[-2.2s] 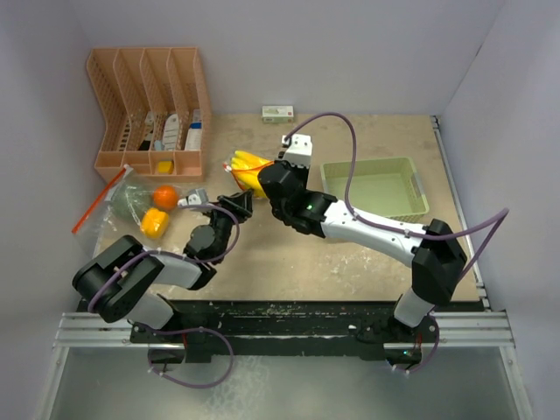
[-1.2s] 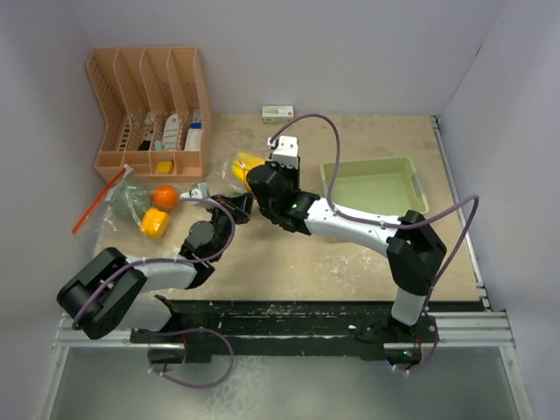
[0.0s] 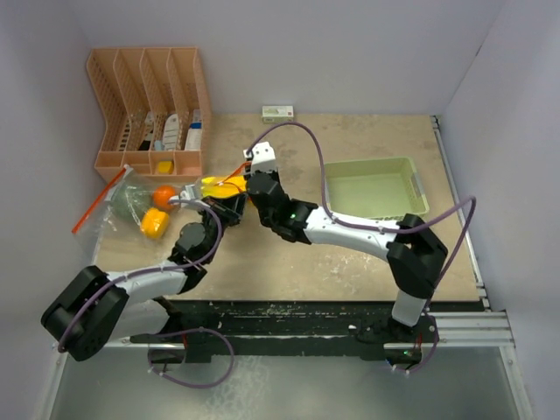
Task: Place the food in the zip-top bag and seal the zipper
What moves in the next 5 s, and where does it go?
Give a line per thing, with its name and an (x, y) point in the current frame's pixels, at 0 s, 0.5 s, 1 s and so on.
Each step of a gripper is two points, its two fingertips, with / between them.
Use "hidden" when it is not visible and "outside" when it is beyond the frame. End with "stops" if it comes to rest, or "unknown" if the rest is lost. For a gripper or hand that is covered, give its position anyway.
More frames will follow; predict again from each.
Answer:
clear zip-top bag with red zipper: (229, 192) (242, 210) (228, 227) (222, 236) (224, 238) (225, 239) (225, 239) (224, 239) (229, 237) (245, 228) (257, 219)
yellow banana bunch: (227, 188) (246, 191) (231, 214) (228, 229) (235, 230) (238, 227) (238, 227) (237, 227) (241, 227) (252, 226) (262, 222)
white and green vegetable: hidden (235, 242) (226, 254) (220, 263) (220, 265) (220, 266) (219, 266) (219, 267) (228, 264) (253, 253) (268, 242)
robot's left gripper: (245, 191)/(245, 191) (260, 184)/(260, 184) (236, 204)/(236, 204) (233, 218)/(233, 218) (234, 219)/(234, 219) (234, 220)/(234, 220) (231, 221)/(231, 221) (231, 221)/(231, 221) (230, 222)/(230, 222) (228, 221)/(228, 221) (233, 205)/(233, 205)
robot's right gripper: (257, 173)/(264, 171) (264, 178)/(271, 176) (243, 193)/(250, 188) (231, 211)/(243, 200) (250, 187)/(266, 179) (266, 225)/(277, 220) (257, 244)/(263, 240) (252, 247)/(259, 241) (252, 240)/(255, 237) (264, 219)/(264, 219) (286, 189)/(286, 189)

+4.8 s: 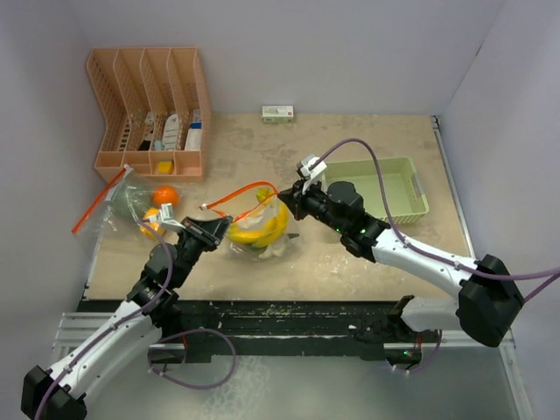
clear zip-top bag with red zipper: (255, 222) (263, 213) (272, 204) (283, 202) (292, 200) (291, 204) (289, 207) (288, 209) (290, 210) (285, 177) (280, 180)
yellow banana bunch: (260, 226) (265, 215) (270, 206) (278, 207) (284, 209) (284, 211) (283, 213) (283, 215) (286, 216) (281, 183) (278, 185)
white and green vegetable: (270, 246) (265, 233) (262, 224) (269, 226) (274, 228) (271, 229) (268, 229) (267, 228) (268, 224) (265, 196) (261, 197)
robot's left gripper: (230, 216)/(230, 216) (242, 172)/(242, 172) (237, 222)/(253, 226) (232, 186)/(256, 199) (256, 160)/(276, 179) (266, 127)/(265, 151) (297, 146)/(289, 163) (315, 162)/(305, 177) (319, 182)/(319, 182) (271, 140)/(271, 140) (265, 167)/(265, 167)
robot's right gripper: (279, 193)/(279, 193) (298, 176)/(298, 176) (309, 207)/(309, 207) (315, 211)/(315, 211) (318, 218)/(318, 218) (314, 223)/(314, 223) (305, 229)/(305, 229) (302, 232)/(302, 232) (307, 228)/(307, 228) (329, 208)/(329, 208) (312, 197)/(330, 190)

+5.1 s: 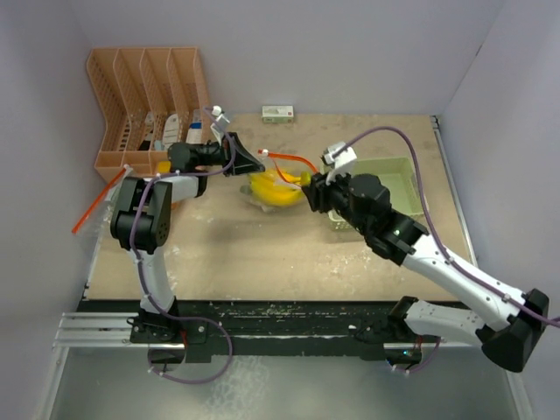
clear zip-top bag with red zipper: (279, 183) (279, 189) (281, 190) (281, 190) (281, 190) (281, 190) (281, 190) (281, 190) (282, 191) stops
white and green vegetable: (261, 199) (260, 205) (260, 207) stops
robot's left gripper: (265, 168)/(265, 168) (264, 171)/(264, 171) (263, 173)/(263, 173) (263, 173)/(263, 173) (263, 173)/(263, 173) (263, 173)/(263, 173) (263, 173)/(263, 173) (263, 173)/(263, 173) (264, 171)/(262, 175) (264, 153)/(258, 175) (264, 145)/(258, 168)
robot's right gripper: (302, 186)/(313, 179) (257, 165)/(265, 154) (264, 139)/(279, 121) (262, 161)/(275, 144) (260, 163)/(268, 151) (261, 163)/(263, 159) (260, 164)/(265, 157) (261, 159)/(265, 154) (263, 155)/(264, 155) stops

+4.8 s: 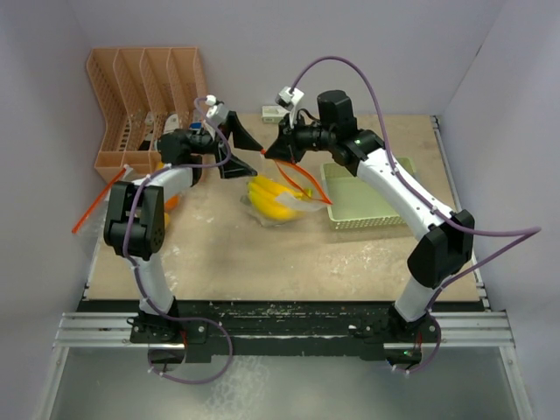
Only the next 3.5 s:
clear zip-top bag with red zipper: (283, 193) (283, 194) (284, 193) (283, 190) (276, 181) (253, 165) (254, 157) (257, 153)
yellow banana bunch: (277, 199) (277, 199) (277, 198) (277, 195) (269, 187) (246, 172) (250, 162) (255, 156)
white and green vegetable: (261, 211) (261, 212) (262, 211) (264, 208) (263, 202) (248, 189) (240, 175) (238, 168)
robot's left gripper: (263, 149)/(257, 172) (272, 149)/(266, 168) (272, 161)/(272, 161) (270, 161)/(270, 161) (259, 144)/(259, 144) (229, 120)/(229, 120) (227, 116)/(227, 126) (237, 116)/(239, 135)
robot's right gripper: (266, 153)/(266, 153) (266, 154)/(266, 154) (268, 152)/(268, 152) (270, 153)/(270, 152) (283, 159)/(284, 159) (302, 177)/(303, 176) (297, 185)/(322, 172) (306, 169)/(336, 164)

